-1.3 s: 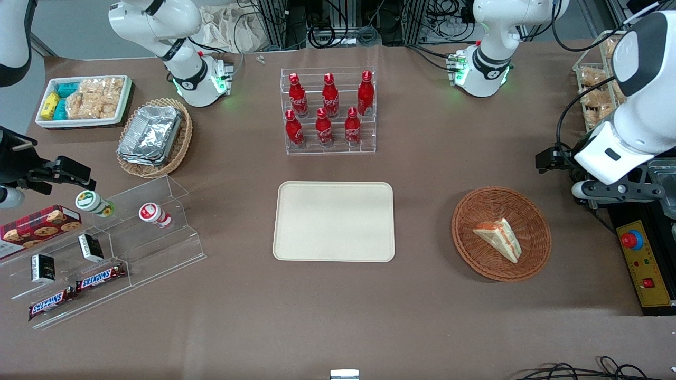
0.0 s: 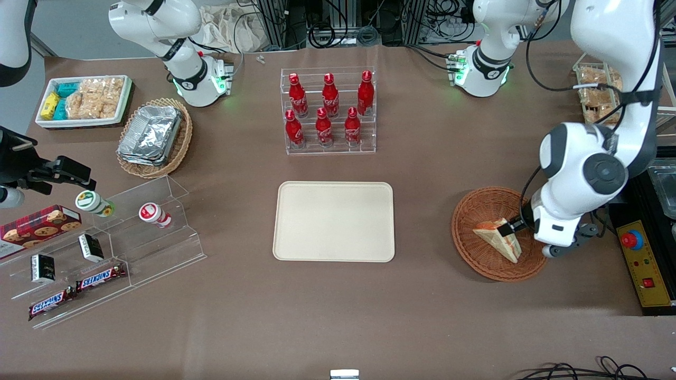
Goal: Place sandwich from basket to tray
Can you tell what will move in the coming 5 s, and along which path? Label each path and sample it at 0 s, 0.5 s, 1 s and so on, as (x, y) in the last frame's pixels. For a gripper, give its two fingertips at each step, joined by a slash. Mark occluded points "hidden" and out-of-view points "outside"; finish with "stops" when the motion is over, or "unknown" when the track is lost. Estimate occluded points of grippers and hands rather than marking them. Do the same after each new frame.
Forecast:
right gripper: (531, 234)/(544, 226) (511, 243)/(525, 231) (505, 248)/(518, 234) (506, 251)/(517, 241) (466, 239)/(478, 232) (427, 227)/(440, 224) (388, 215)/(401, 215) (379, 218)/(393, 218) (371, 221)/(386, 221) (392, 222)/(409, 222) (413, 224)/(432, 224)

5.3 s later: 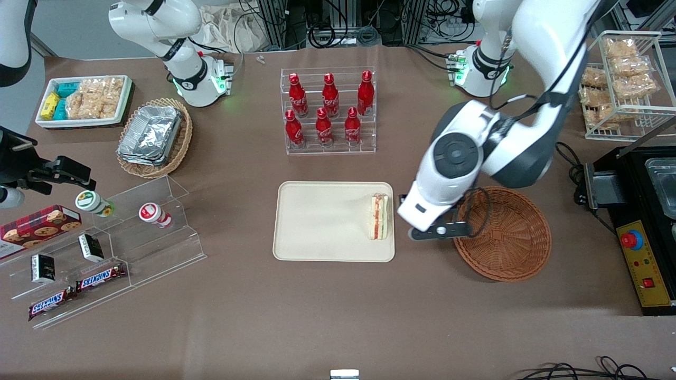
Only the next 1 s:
right gripper: (425, 225)/(445, 225) (478, 226)/(498, 226) (531, 228)/(551, 228)

